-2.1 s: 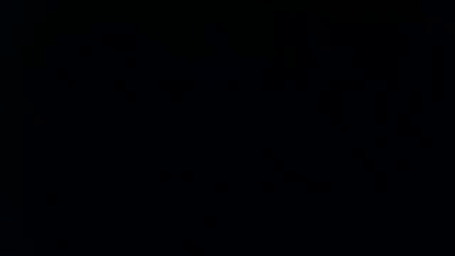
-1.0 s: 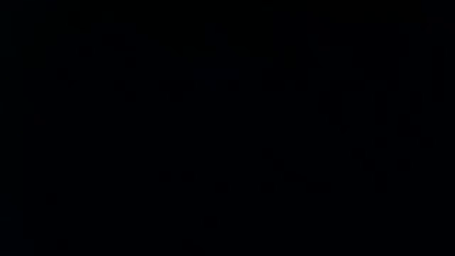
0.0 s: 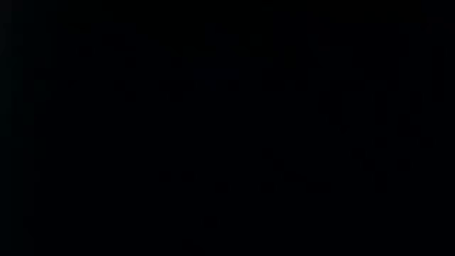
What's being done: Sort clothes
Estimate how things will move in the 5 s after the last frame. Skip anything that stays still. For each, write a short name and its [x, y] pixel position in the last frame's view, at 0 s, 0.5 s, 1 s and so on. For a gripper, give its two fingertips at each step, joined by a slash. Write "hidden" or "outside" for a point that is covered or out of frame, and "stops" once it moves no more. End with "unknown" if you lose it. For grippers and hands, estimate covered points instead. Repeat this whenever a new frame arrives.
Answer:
dark green garment: hidden hidden hidden [324, 84] [328, 92] stops

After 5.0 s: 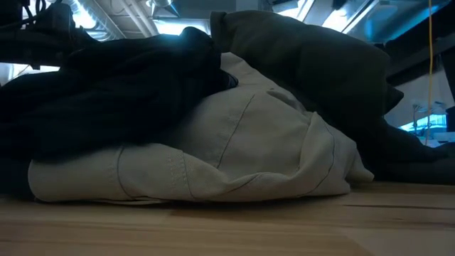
dark green garment: [328, 92] [323, 99] [318, 105] [317, 96] [316, 87] [326, 102] [331, 112] [331, 114] [331, 124] [304, 78] [273, 44]
black garment: [108, 100] [111, 98] [114, 96] [107, 91] [100, 87] stops
right gripper: outside outside [299, 95]/[309, 98] [265, 55]/[274, 58] [232, 14]/[240, 17] outside outside [313, 41]/[322, 55] [302, 100]/[311, 104] outside outside

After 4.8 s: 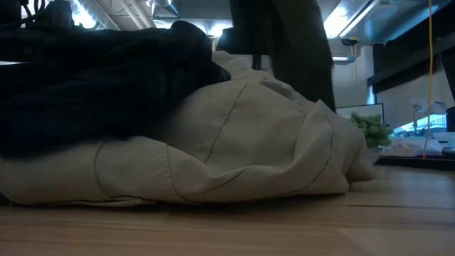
dark green garment: [288, 51] [252, 33] [252, 48] hidden hidden hidden hidden hidden hidden hidden hidden
black garment: [100, 87] [100, 87] [100, 87] [100, 87] [100, 87] [97, 91] [87, 88] [163, 56] [240, 24] hidden hidden
right gripper: outside outside [250, 7]/[257, 9] outside outside [175, 80]/[193, 91] [169, 61]/[176, 65] outside outside outside outside

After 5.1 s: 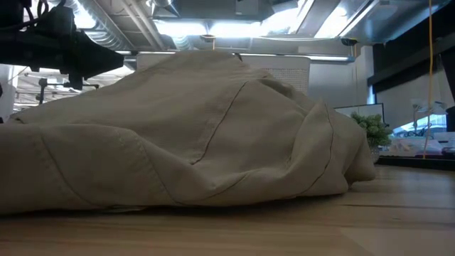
right gripper: outside outside outside outside outside outside outside [270, 3]/[283, 13] [270, 7]/[274, 11] [268, 10]/[272, 14] [273, 4]/[271, 26]

